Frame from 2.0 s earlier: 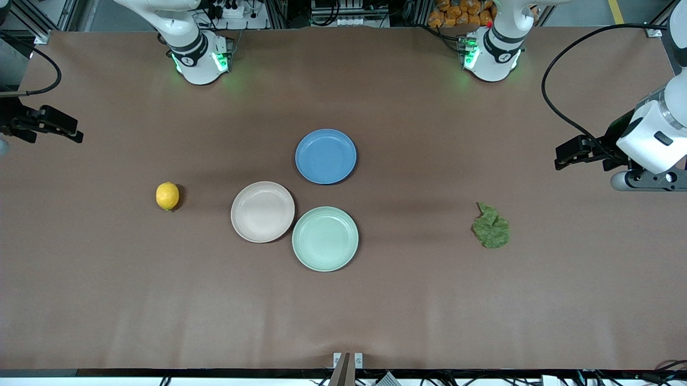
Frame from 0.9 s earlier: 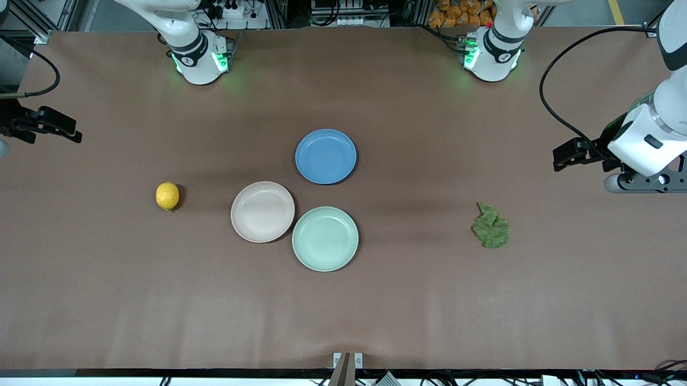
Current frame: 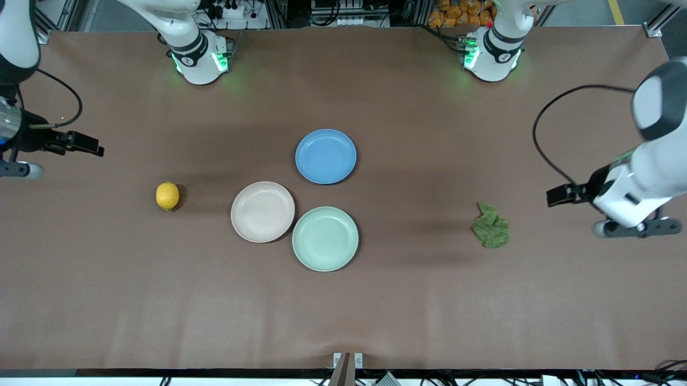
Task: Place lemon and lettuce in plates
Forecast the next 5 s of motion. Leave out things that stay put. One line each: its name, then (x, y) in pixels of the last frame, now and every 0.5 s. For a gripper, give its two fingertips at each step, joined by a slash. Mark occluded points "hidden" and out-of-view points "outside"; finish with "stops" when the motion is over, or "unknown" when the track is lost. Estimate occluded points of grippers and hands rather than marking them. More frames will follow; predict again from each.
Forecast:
green lettuce leaf: (491, 226) (491, 226) (491, 226) (491, 226) (491, 226) (491, 226) (494, 226) (498, 226) (500, 230) (487, 232) (473, 235)
robot's left gripper: (549, 204)/(589, 202) (525, 223)/(559, 221) (506, 229)/(537, 227) (496, 232)/(524, 230) (483, 234)/(510, 232) (476, 234)/(501, 233) (490, 237)/(495, 236) (499, 238)/(500, 238) (505, 241)/(506, 241) (496, 243)/(496, 243) (472, 245)/(473, 245)
robot's right gripper: (67, 152)/(102, 153) (89, 157)/(122, 157) (115, 165)/(146, 165) (133, 172)/(161, 171) (138, 182)/(166, 180) (148, 190)/(175, 188) (153, 196)/(179, 194) (149, 196)/(175, 194) (150, 196)/(176, 194) (153, 196)/(176, 194) (160, 193)/(178, 192)

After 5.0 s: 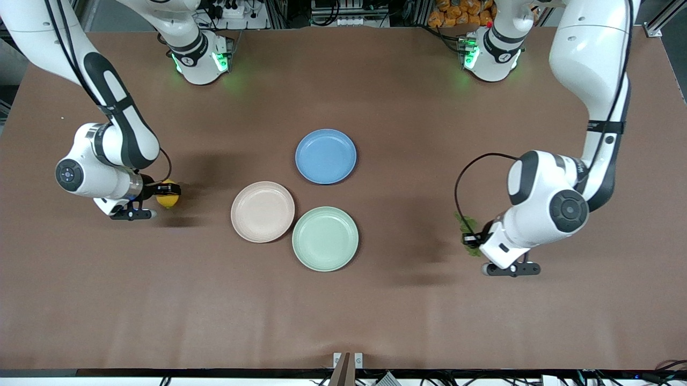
yellow lemon: (167, 194) (188, 196) (203, 199) (230, 206) (249, 210) (255, 212) stops
green lettuce leaf: (472, 235) (433, 229) (394, 223) (369, 222) (355, 226) (344, 232) (342, 235) (337, 239) (332, 242) stops
robot's left gripper: (470, 245)/(471, 245) (431, 239)/(431, 239) (394, 232)/(394, 231) (366, 231)/(366, 231) (353, 238)/(353, 238) (343, 243)/(343, 243) (339, 245)/(343, 244) (331, 246)/(353, 240) (332, 246)/(357, 239) (346, 243)/(372, 236) (379, 244)/(407, 239)
robot's right gripper: (161, 193)/(179, 192) (182, 193)/(201, 195) (196, 196)/(215, 199) (223, 203)/(242, 203) (246, 204)/(266, 206) (245, 206)/(268, 209) (236, 205)/(262, 212) (222, 207)/(248, 212) (211, 202)/(237, 206) (197, 199)/(224, 201) (186, 196)/(213, 198)

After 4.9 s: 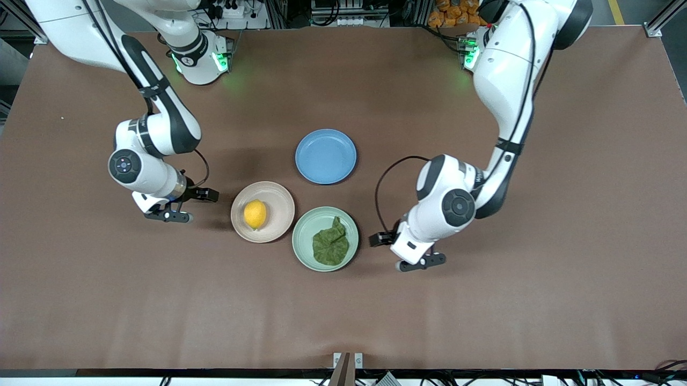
robot's left gripper: (374, 244)/(402, 239) (412, 249)/(441, 243) (455, 257)/(484, 251) (489, 258)/(519, 254) (514, 245)/(548, 241) (545, 230)/(583, 227) (570, 200)/(613, 198) (583, 173)/(630, 173) (589, 152)/(638, 153) (584, 147)/(632, 148) (574, 147)/(620, 148)
robot's right gripper: (188, 196)/(214, 199) (179, 194)/(207, 197) (173, 197)/(201, 200) (162, 196)/(192, 200) (149, 198)/(178, 199) (142, 187)/(172, 187) (137, 176)/(167, 177) (123, 173)/(155, 174) (101, 159)/(136, 159) (73, 144)/(113, 144) (64, 139)/(105, 139)

